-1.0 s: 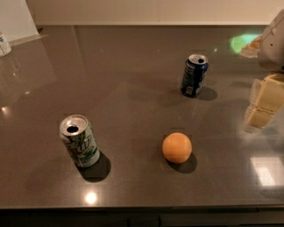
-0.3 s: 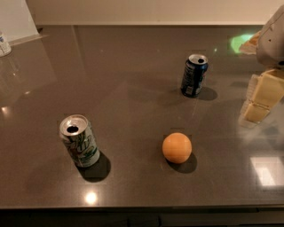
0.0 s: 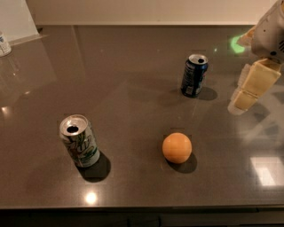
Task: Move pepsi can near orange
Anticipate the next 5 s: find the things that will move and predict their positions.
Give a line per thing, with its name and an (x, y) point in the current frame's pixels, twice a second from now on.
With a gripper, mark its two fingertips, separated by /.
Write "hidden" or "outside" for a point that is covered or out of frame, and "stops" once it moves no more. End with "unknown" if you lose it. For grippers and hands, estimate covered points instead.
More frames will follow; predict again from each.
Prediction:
blue pepsi can: (194, 76) (194, 76) (194, 76) (194, 76) (194, 76) (195, 75) (197, 72) (199, 74) (203, 78) (192, 86) (181, 95)
robot gripper: (233, 110)/(238, 43) (216, 93)/(231, 38) (203, 85)/(222, 39) (194, 81)/(215, 44) (191, 78)/(207, 51) (191, 75)/(202, 57) (195, 74)/(201, 61) (198, 77)/(205, 61) (202, 82)/(209, 65) (192, 91)/(197, 72) (182, 99)/(185, 79)

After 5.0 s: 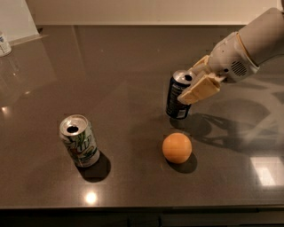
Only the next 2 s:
blue pepsi can: (181, 95) (175, 102) (170, 109) (168, 110) (166, 112)
robot gripper: (182, 99)/(185, 79) (176, 106)/(179, 84) (170, 113)/(173, 90) (168, 115)/(172, 91) (166, 117)/(170, 92)

